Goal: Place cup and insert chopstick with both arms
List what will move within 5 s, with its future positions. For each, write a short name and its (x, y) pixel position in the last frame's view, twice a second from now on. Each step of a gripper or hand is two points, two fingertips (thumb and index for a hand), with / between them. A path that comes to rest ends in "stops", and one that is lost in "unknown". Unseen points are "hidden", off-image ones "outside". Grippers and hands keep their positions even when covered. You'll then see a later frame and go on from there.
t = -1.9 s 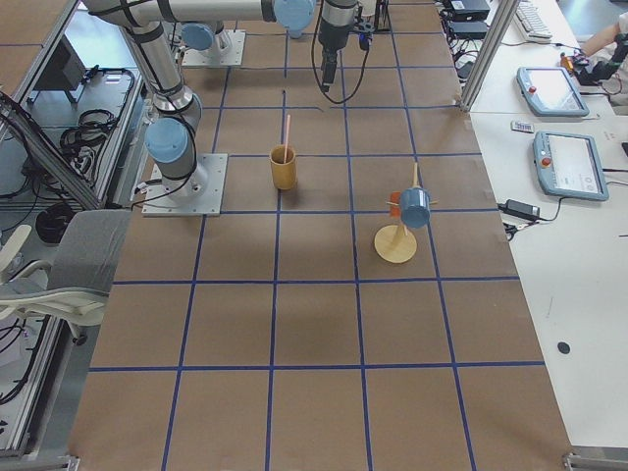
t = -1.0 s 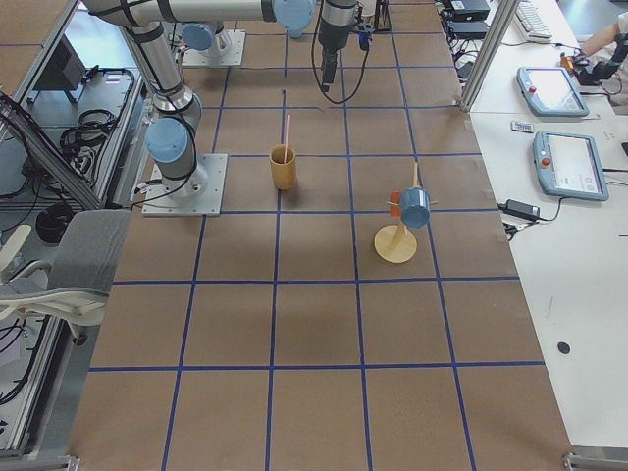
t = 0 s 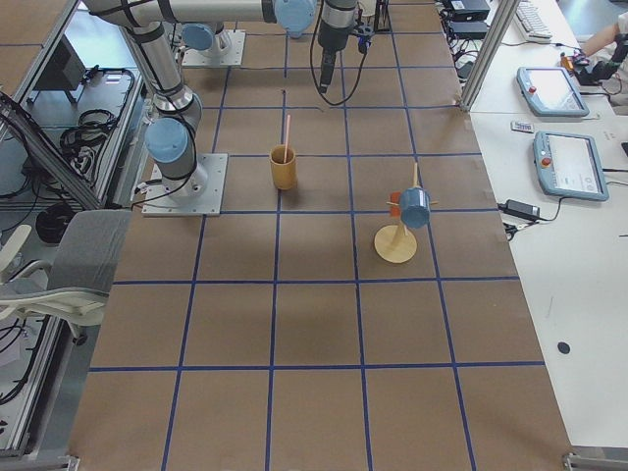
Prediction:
operator's hand: (583, 56)/(577, 55) (591, 54)/(584, 52) (598, 52)/(591, 49) (579, 44)/(570, 43) (568, 40)/(559, 39) (566, 39)/(557, 38) outside outside outside outside outside
robot's right gripper: (325, 73)/(322, 92) (323, 83)/(319, 102) (317, 96)/(308, 116) (314, 102)/(300, 120) (309, 110)/(291, 125) (304, 121)/(288, 131) (301, 124)/(286, 133) (295, 122)/(283, 129) (292, 118)/(280, 125) (290, 120)/(280, 124) (286, 121)/(283, 122)

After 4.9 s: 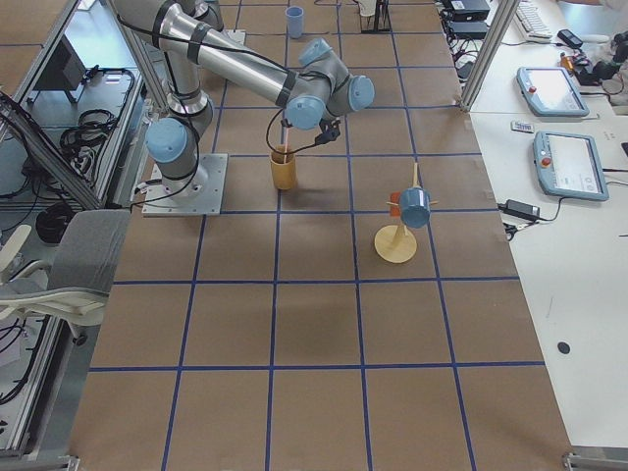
pink chopstick: (286, 146) (290, 144) (294, 141) (297, 137) (298, 115) (300, 93) (310, 74) (320, 56) (318, 45) hidden hidden
tan wooden holder cup: (284, 168) (289, 171) (294, 173) (298, 176) stops
light blue cup: (294, 23) (294, 23) (294, 23) (294, 23) hidden hidden hidden hidden (349, 78) (353, 87) (356, 93)
robot's left gripper: outside outside (303, 1)/(302, 13) (295, 10)/(294, 23) (293, 13)/(293, 20) (294, 16)/(294, 17) (306, 19)/(306, 19) (323, 44)/(324, 44) (350, 67)/(350, 67) (359, 84)/(359, 84) (358, 84)/(362, 87)
robot's right gripper: (287, 120)/(281, 123) (285, 121)/(283, 122) (285, 116)/(283, 116) (288, 101)/(286, 102) (288, 78)/(285, 79) (295, 46)/(292, 47) (312, 23)/(309, 23) (318, 9)/(315, 9) outside outside outside

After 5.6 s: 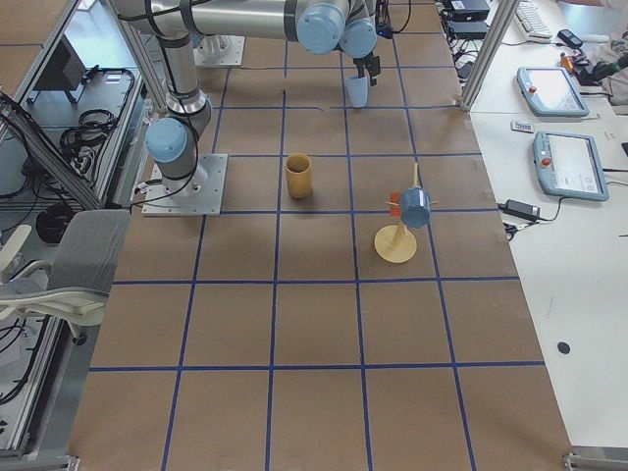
robot's left gripper: (363, 76)/(374, 83) (363, 81)/(374, 88) (363, 90)/(374, 97) (365, 86)/(376, 93) (368, 62)/(379, 70) (352, 23)/(358, 34) outside/(333, 7) outside/(327, 5) outside stops
robot's right gripper: outside outside outside outside outside outside outside outside (377, 1)/(374, 1) (377, 17)/(374, 17) (373, 26)/(370, 26)

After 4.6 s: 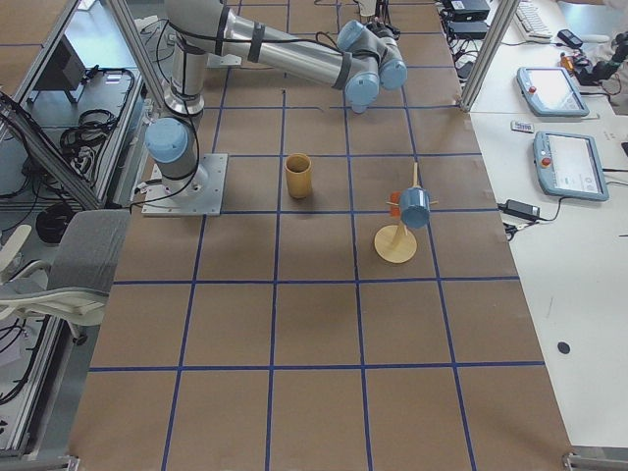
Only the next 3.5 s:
robot's right gripper: (376, 20)/(373, 20) (373, 26)/(370, 26) (375, 31)/(366, 30) (383, 35)/(357, 35) (375, 46)/(348, 50) (345, 66)/(324, 80) (329, 68)/(317, 86) (335, 65)/(327, 83)

